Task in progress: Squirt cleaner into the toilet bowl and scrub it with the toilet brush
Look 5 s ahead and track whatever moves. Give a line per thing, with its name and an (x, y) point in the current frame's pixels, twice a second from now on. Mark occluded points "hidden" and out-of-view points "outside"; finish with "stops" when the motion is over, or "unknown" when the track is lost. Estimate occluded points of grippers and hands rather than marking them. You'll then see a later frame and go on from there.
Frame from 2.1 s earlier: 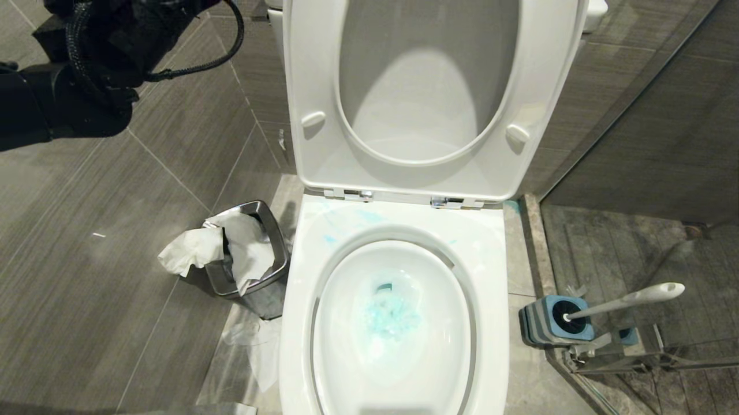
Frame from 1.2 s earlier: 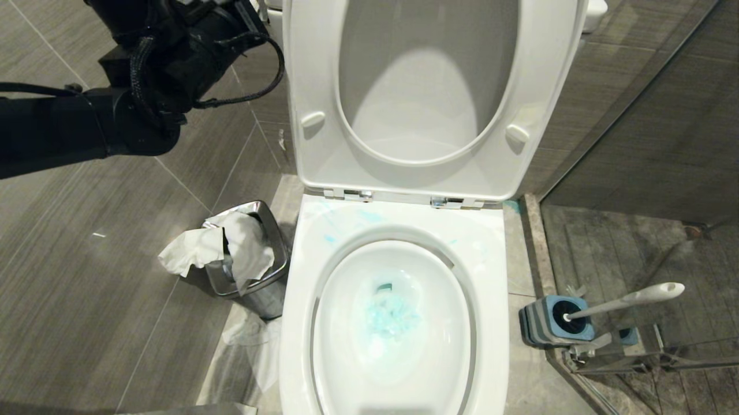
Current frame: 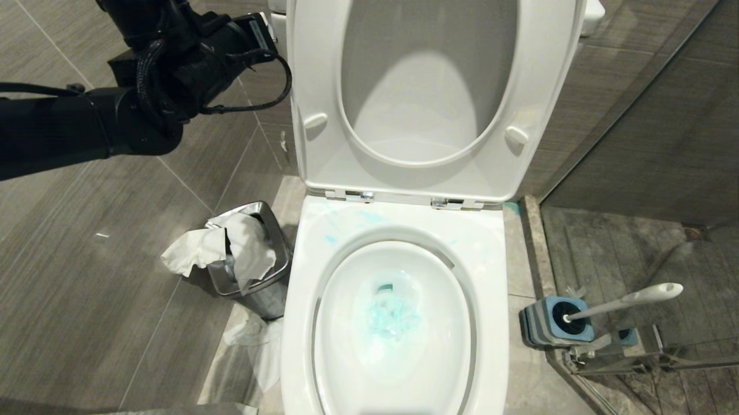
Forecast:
robot's left gripper: (281, 44) (289, 55) (293, 63) (291, 59) (289, 55) (268, 13) outside outside outside outside outside

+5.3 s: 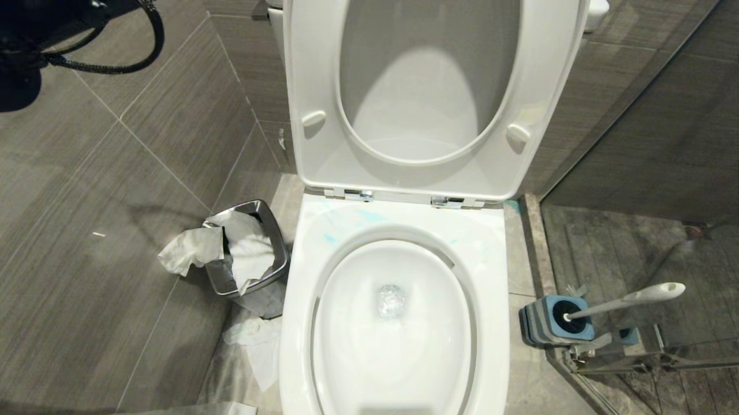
white toilet lid: (430, 88) (430, 88) (430, 88) (430, 88) (433, 85) (440, 81) (449, 84) (457, 86) (450, 106) (424, 151) (414, 178)
white toilet seat: (427, 95) (427, 95) (427, 95) (427, 95) (430, 94) (438, 103) (446, 136) (455, 168) (447, 203) (420, 234) (410, 245)
chrome flush lever: (260, 13) (260, 13) (260, 13) (260, 13) hidden hidden hidden hidden (268, 30) (286, 71) (296, 99)
robot's left gripper: outside outside outside outside (299, 11) (305, 14) (249, 60) (180, 117) (153, 112) (142, 131) (139, 132)

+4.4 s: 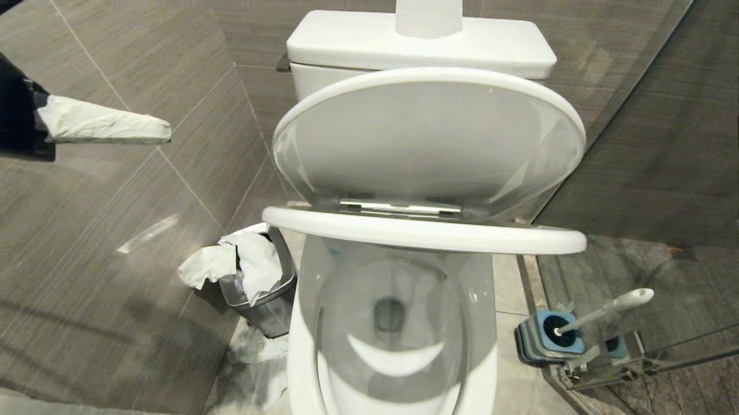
white toilet lid: (427, 144) (414, 176) (411, 188) (411, 197) (411, 205) (409, 225) (406, 267) (405, 300) (403, 315) (399, 322) (396, 325)
white toilet seat: (423, 232) (411, 243) (408, 255) (407, 268) (406, 279) (405, 289) (405, 299) (404, 312) (402, 323) (398, 327) hidden
chrome flush lever: (283, 63) (296, 97) (299, 106) stops
robot's left gripper: (144, 129) (139, 132) (135, 153) (210, 82) (289, 114) (315, 175) (316, 230) (320, 258) (327, 264) (325, 288) (328, 308)

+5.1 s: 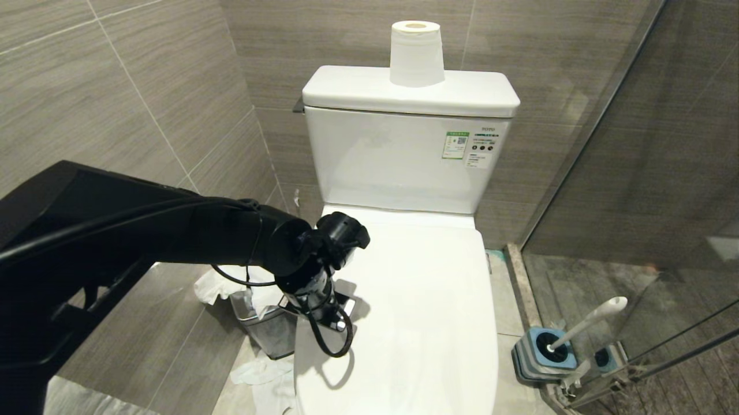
robot's left gripper: (328, 312) (327, 318) (326, 326) (325, 267) (278, 223) (230, 132) (139, 14) outside stops

